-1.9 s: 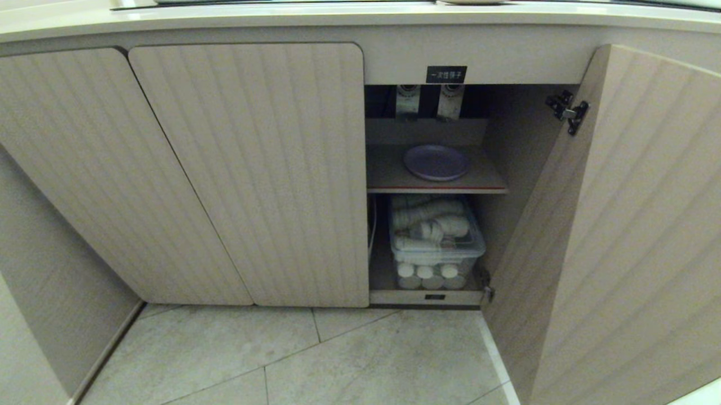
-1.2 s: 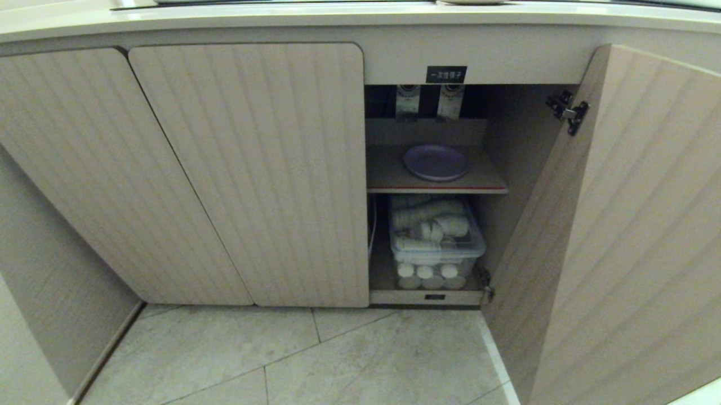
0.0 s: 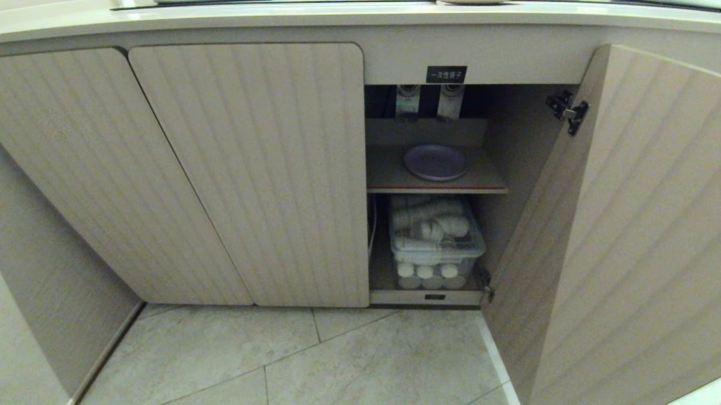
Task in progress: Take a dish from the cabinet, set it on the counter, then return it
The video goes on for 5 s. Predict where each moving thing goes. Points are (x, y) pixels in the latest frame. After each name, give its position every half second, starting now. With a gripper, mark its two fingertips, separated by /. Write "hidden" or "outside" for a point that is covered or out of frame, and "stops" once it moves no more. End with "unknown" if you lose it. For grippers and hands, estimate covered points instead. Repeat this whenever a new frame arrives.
purple plate: (436, 162) (437, 162) (456, 162) (477, 162) (482, 162) (482, 162) (490, 173) (501, 191) (514, 209) (527, 227) (532, 233)

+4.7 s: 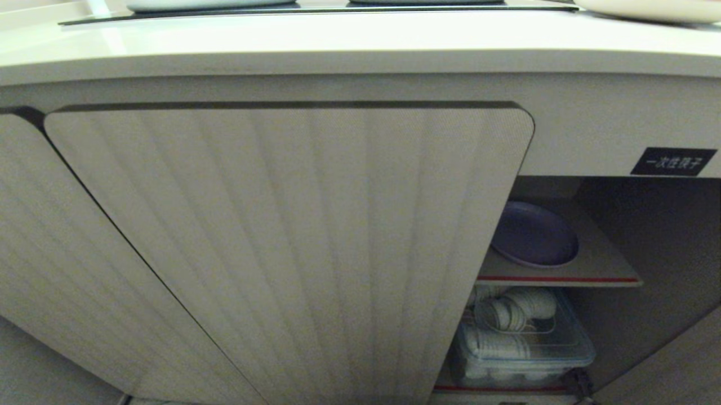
robot's right gripper: outside outside outside outside outside outside outside outside (687, 307)/(689, 307) (629, 277)/(631, 277) (611, 275)/(613, 275)

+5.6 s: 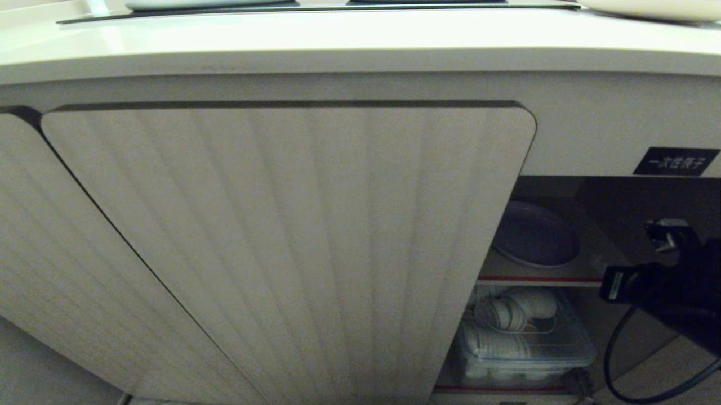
robot's right gripper: (594, 264)/(596, 264) (572, 257)/(596, 258) (560, 252)/(600, 254) (559, 248)/(605, 253) (563, 239)/(611, 247) (563, 237)/(613, 245) (555, 231)/(604, 239) (552, 227)/(601, 234) (551, 225)/(599, 233) (554, 229)/(604, 238) (552, 236)/(602, 244)

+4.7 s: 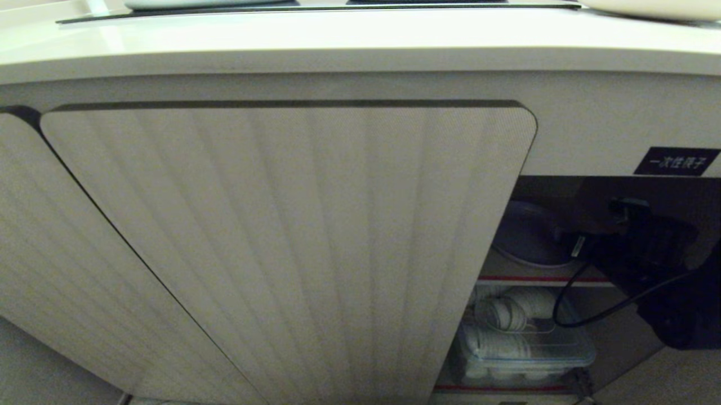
robot's right gripper: (554, 228)/(604, 237) (552, 237)/(602, 245) (551, 234)/(600, 243) (548, 238)/(597, 246) (547, 241)/(596, 249) (545, 241)/(594, 249) (543, 243)/(592, 252) (542, 240)/(591, 249) (541, 240)/(590, 249) (549, 241)/(577, 246) (562, 242)/(564, 242)

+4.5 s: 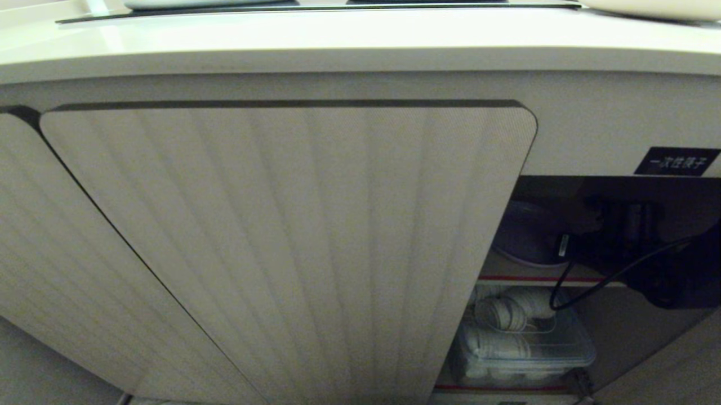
purple plate: (532, 233) (529, 234) (527, 236) (525, 238) (529, 242) (532, 248) (537, 261) (541, 272) (551, 291) (561, 310) (571, 331)
robot's right gripper: (550, 241)/(576, 246) (562, 242)/(565, 242) (564, 242)/(566, 243) (567, 242)/(570, 243) (572, 244)/(574, 245) (577, 250)/(579, 250) (585, 259)/(588, 260) (594, 269)/(596, 269) (606, 286)/(609, 287) (622, 305)/(625, 306) (635, 334)/(639, 335)

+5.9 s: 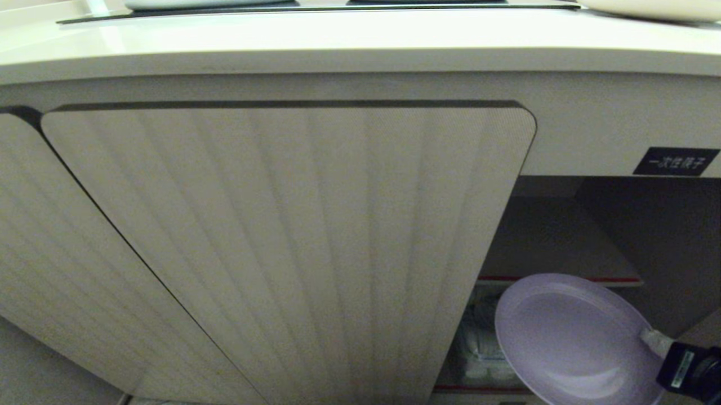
purple plate: (581, 343) (568, 347) (560, 367) (547, 387) (551, 397) (557, 404) (565, 404) (572, 404) stops
robot's right gripper: (648, 340)/(651, 341) (633, 339)/(636, 340) (622, 356)/(625, 356) (608, 374)/(611, 374) (613, 388)/(616, 388) (626, 396)/(629, 396) outside outside outside outside outside

